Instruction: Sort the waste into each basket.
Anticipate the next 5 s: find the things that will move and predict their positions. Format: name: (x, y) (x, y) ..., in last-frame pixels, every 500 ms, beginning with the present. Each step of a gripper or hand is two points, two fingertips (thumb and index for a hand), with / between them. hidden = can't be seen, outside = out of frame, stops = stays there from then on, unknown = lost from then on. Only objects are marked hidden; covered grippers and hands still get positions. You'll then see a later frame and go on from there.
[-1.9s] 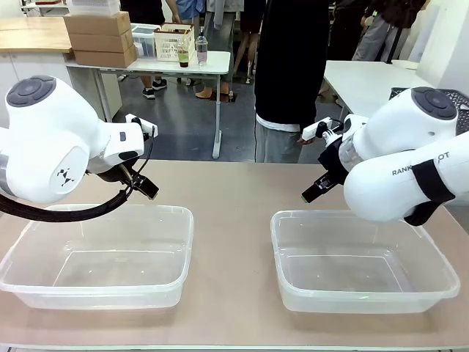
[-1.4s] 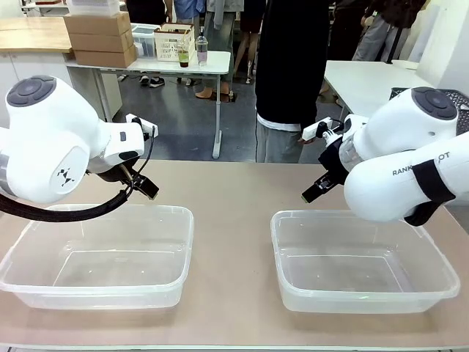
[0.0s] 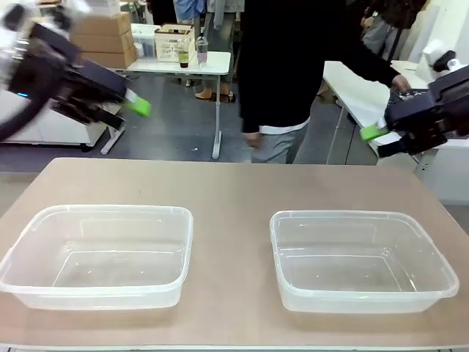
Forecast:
dark grey perforated basket: (429, 114) (422, 115) (404, 159) (394, 177) stops
crushed red can: hidden hidden (388, 162) (372, 177) (373, 176) (374, 176) (381, 178) (389, 177) (391, 176) (389, 179) (383, 176)
crushed red can: hidden hidden (397, 143) (389, 158) (391, 155) (393, 152) (392, 159) (397, 168) (399, 173) (395, 179) (394, 176)
crushed black Pepsi can: hidden hidden hidden (366, 162) hidden hidden hidden (381, 180) (383, 180) (386, 181) (391, 183)
clear uncapped plastic bottle: hidden hidden (407, 164) (396, 179) stops
water bottle with blue cap: hidden hidden (375, 132) (370, 158) hidden hidden hidden hidden hidden hidden hidden
hand on the left: (261, 145)/(256, 150) (239, 153)/(236, 159) (238, 153)/(236, 160) (253, 150)/(250, 157) (308, 154)/(308, 166) (363, 158)/(365, 175) (387, 163)/(391, 177) (384, 162)/(388, 171) (380, 163)/(386, 170) (378, 168)/(388, 174) (376, 169)/(386, 177)
hand on the right: (402, 91)/(410, 90) (405, 92)/(419, 86) (406, 117)/(419, 118) (412, 136)/(422, 140) (403, 137)/(413, 143) (393, 139)/(404, 147) outside outside outside (383, 147)/(398, 164) (392, 158)/(409, 170)
robot's left gripper: (148, 114)/(125, 126) (105, 77)/(95, 109) (110, 75)/(99, 106) (58, 124)/(30, 136) outside outside (31, 214)/outside (31, 233)/outside (45, 243)/(3, 246) (46, 258)/(18, 260) (39, 260)/(18, 261)
robot's right gripper: (378, 153)/(363, 136) (401, 156)/(393, 123) (399, 156)/(389, 126) (309, 158)/(280, 132) (221, 207)/(175, 207) (222, 212)/(175, 212) (209, 243)/(162, 241) (211, 243)/(165, 242) (211, 261)/(166, 262) (201, 261)/(172, 260) (197, 263)/(174, 263)

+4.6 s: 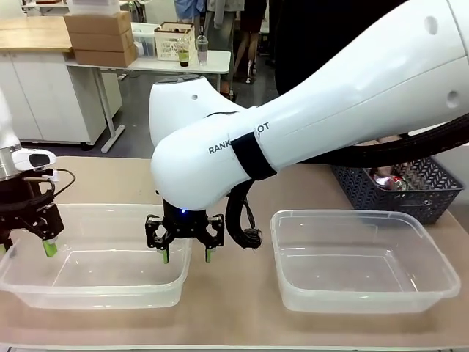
clear plastic tub: (99, 255) (99, 255) (99, 251) (104, 236) (109, 207) (141, 200) (190, 207) (239, 214) (247, 217) stops
crushed red can: (388, 179) (383, 176) (383, 176) (381, 175) (376, 172) hidden hidden hidden hidden hidden hidden
crushed red can: (394, 180) (394, 176) (392, 175) (390, 174) (382, 168) hidden hidden hidden hidden hidden hidden
crushed black Pepsi can: (387, 181) (390, 182) (391, 182) (399, 182) (392, 181) (392, 181) (395, 182) (399, 183) hidden hidden hidden
hand on the left: (377, 169)/(388, 175) (376, 169)/(385, 176) (379, 165)/(387, 172) (396, 156)/(402, 173) (381, 147)/(382, 162) (373, 145)/(374, 161) (371, 149)/(372, 164) (369, 153)/(371, 168) outside (352, 109)/(353, 125) (351, 97)/(351, 111)
hand on the right: (383, 147)/(398, 164) (391, 157)/(406, 170) (384, 150)/(393, 165) (379, 135)/(389, 143) (381, 160)/(392, 164) (381, 171)/(393, 175) (381, 173)/(392, 181) (380, 175)/(391, 186) (386, 158)/(394, 165) (383, 178)/(390, 186) outside
robot's left gripper: (42, 258)/(21, 260) (37, 260)/(20, 261) (32, 256)/(30, 256) (33, 239)/(32, 240) (31, 190)/(29, 190) (41, 208)/(39, 208) (128, 225)/(126, 225) (163, 220)/(161, 220) stops
robot's right gripper: (197, 261)/(175, 260) (195, 264)/(176, 263) (187, 264)/(185, 264) (206, 234)/(203, 234) (217, 197)/(214, 197) (224, 203)/(221, 203) (309, 225)/(306, 225) (335, 224)/(333, 223) stops

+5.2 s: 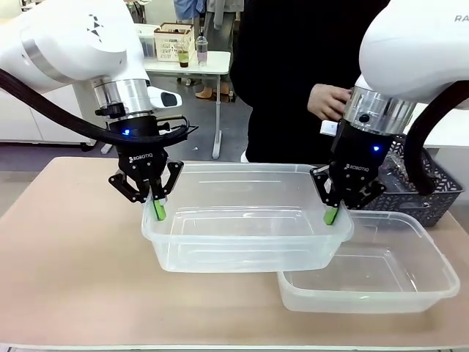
clear plastic tub: (247, 217) (247, 217) (247, 217) (247, 217) (247, 217) (247, 217) (247, 217) (246, 211) (245, 196) (244, 181) (242, 173)
crushed red can: hidden (279, 124) (236, 185) (221, 213) (217, 213) (215, 213) (214, 213) (211, 208) (211, 194) (210, 179) (209, 171)
crushed red can: hidden hidden hidden hidden (276, 213) (282, 214) (284, 213) (287, 207) (285, 194) (283, 181) (280, 173)
crushed black Pepsi can: hidden hidden hidden hidden hidden hidden (266, 142) (256, 204) (254, 192) (251, 180) (248, 172)
hand on the left: (351, 92)/(350, 105) (277, 112)/(289, 122) (309, 108)/(312, 124) (319, 108)/(314, 124) (293, 116)/(286, 126) (297, 112)/(285, 132) (277, 115)/(247, 135) (252, 119)/(218, 133) (223, 115)/(209, 138) (194, 111)/(199, 142) (186, 113)/(195, 143)
robot's left gripper: (161, 220)/(160, 220) (161, 220)/(160, 220) (161, 220)/(160, 220) (161, 220)/(160, 220) (161, 220)/(160, 220) (161, 220)/(160, 220) (161, 220)/(160, 220) (161, 220)/(160, 220) (161, 220)/(160, 220) (162, 197)/(160, 198) (169, 162)/(168, 162)
robot's right gripper: (332, 223)/(330, 222) (332, 223)/(330, 222) (332, 223)/(330, 222) (332, 223)/(330, 222) (332, 223)/(330, 222) (332, 223)/(330, 222) (332, 223)/(330, 222) (332, 223)/(330, 222) (332, 223)/(330, 222) (326, 199)/(323, 199) (308, 165)/(306, 165)

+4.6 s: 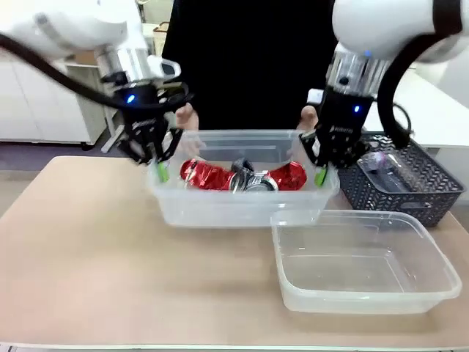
clear plastic tub: (243, 178) (241, 172) (239, 165) (240, 161) (242, 158) (242, 156) (238, 156) (235, 155) (232, 139) (202, 127) (90, 139)
crushed red can: (210, 176) (208, 169) (207, 163) (209, 159) (213, 156) (215, 155) (212, 154) (209, 154) (205, 136) (184, 120) (103, 150)
crushed red can: (283, 178) (279, 171) (276, 164) (276, 159) (278, 156) (278, 155) (275, 155) (272, 155) (266, 140) (236, 141) (128, 133)
crushed black Pepsi can: (251, 178) (248, 171) (245, 163) (247, 159) (250, 156) (251, 155) (247, 154) (244, 154) (240, 141) (211, 128) (107, 143)
hand on the left: (188, 110)/(197, 143) (186, 113)/(194, 143) (184, 117)/(191, 143) (186, 116)/(193, 141) (191, 114)/(198, 138) (194, 111)/(201, 136) (192, 111)/(200, 137) (190, 111)/(199, 137) (184, 109)/(189, 126) (149, 88)/(147, 107) (88, 95)/(86, 120)
hand on the right: (308, 111)/(296, 145) (304, 115)/(294, 145) (301, 120)/(292, 145) (301, 119)/(293, 142) (300, 116)/(295, 139) (296, 115)/(295, 138) (291, 115)/(292, 137) (288, 115)/(289, 137) (283, 105)/(282, 124) (270, 117)/(258, 139) (184, 131)/(195, 138)
robot's left gripper: (164, 183)/(162, 183) (169, 164)/(167, 164) (169, 165)/(167, 166) (178, 162)/(157, 167) (183, 147)/(148, 155) (174, 139)/(134, 148) (173, 143)/(135, 152) (174, 141)/(134, 150) (221, 138)/(174, 146) (277, 162)/(231, 174) (292, 210)/(248, 218)
robot's right gripper: (322, 184)/(319, 184) (307, 168)/(305, 168) (308, 167)/(306, 167) (317, 166)/(297, 163) (334, 134)/(308, 124) (361, 135)/(327, 117) (358, 135)/(325, 118) (359, 135)/(325, 117) (457, 144)/(421, 137) outside/(455, 159) (461, 207)/(434, 209)

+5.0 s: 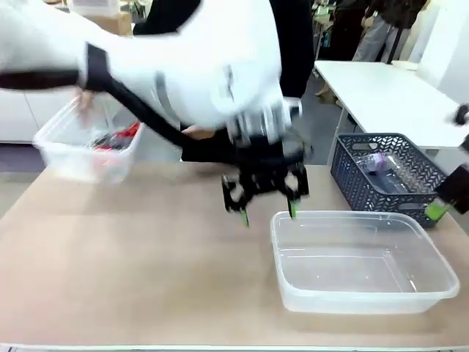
clear plastic tub: (90, 139) (77, 166) (71, 176) stops
clear plastic tub: (363, 261) (363, 261) (366, 260) (370, 261) (372, 266) (372, 266) (372, 266) (372, 266) (370, 265) (364, 258) (274, 217)
crushed red can: (103, 150) (80, 184) (71, 197) stops
crushed red can: (128, 133) (112, 157) (106, 166) (106, 166) (106, 166) (106, 166) (106, 166) (106, 166) (106, 166) (106, 166) hidden
crushed black Pepsi can: (107, 143) (93, 172) (87, 184) stops
hand on the left: (88, 95)/(86, 120) outside outside outside outside (397, 176)/(402, 191) (382, 160)/(383, 181) (381, 155)/(377, 177) (381, 163)/(380, 183) (383, 166)/(376, 175) (391, 165)/(384, 176)
hand on the right: (184, 131)/(195, 138) outside outside outside (330, 137)/(335, 145) (376, 139)/(389, 151) (384, 157)/(403, 169) (385, 154)/(405, 169) (383, 153)/(406, 168) (381, 155)/(402, 172) (384, 148)/(400, 162)
robot's left gripper: (292, 210)/(248, 218) (302, 254)/(261, 258) (303, 251)/(263, 257) (305, 251)/(264, 257) (305, 252)/(264, 256) (305, 251)/(265, 256) (296, 255)/(272, 258) (293, 258)/(274, 260) (284, 261)/(281, 261) (272, 245)/(269, 245) (164, 197)/(161, 198)
robot's right gripper: (461, 207)/(434, 209) (455, 233)/(429, 237) (441, 256)/(413, 257) (432, 257)/(400, 255) (440, 241)/(408, 238) (456, 242)/(423, 242) (435, 265)/(413, 268) (432, 264)/(424, 264) (432, 259)/(429, 259) (431, 258)/(429, 258) (343, 203)/(341, 202)

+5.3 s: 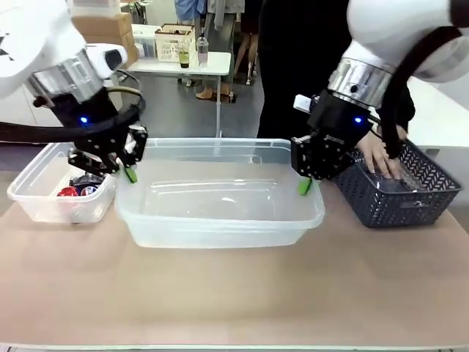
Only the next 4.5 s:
clear uncapped plastic bottle: (390, 179) (388, 176) (372, 155) (322, 121) (218, 76) (224, 188) (218, 205) stops
clear plastic cup: (405, 174) (403, 176) (405, 176) (400, 175) (394, 176) (370, 147) (304, 79) (229, 123) (189, 171) (179, 183)
water bottle with blue cap: hidden hidden (372, 162) (370, 163) (369, 163) (369, 163) (369, 163) (366, 160) hidden (237, 54)
hand on the left: (396, 164)/(389, 177) (399, 174)/(388, 183) (369, 143)/(368, 158) (317, 106)/(310, 133) (234, 64)/(207, 72) (238, 201)/(215, 204) (305, 70)/(300, 87) (235, 125)/(223, 135) (227, 112)/(215, 125) (248, 55)/(235, 67)
hand on the right: (386, 144)/(399, 155) (392, 139)/(402, 153) (396, 155)/(413, 169) outside (369, 164)/(401, 171) (370, 125)/(387, 139) (319, 76)/(309, 92) (339, 120)/(344, 138) outside (297, 89)/(308, 98)

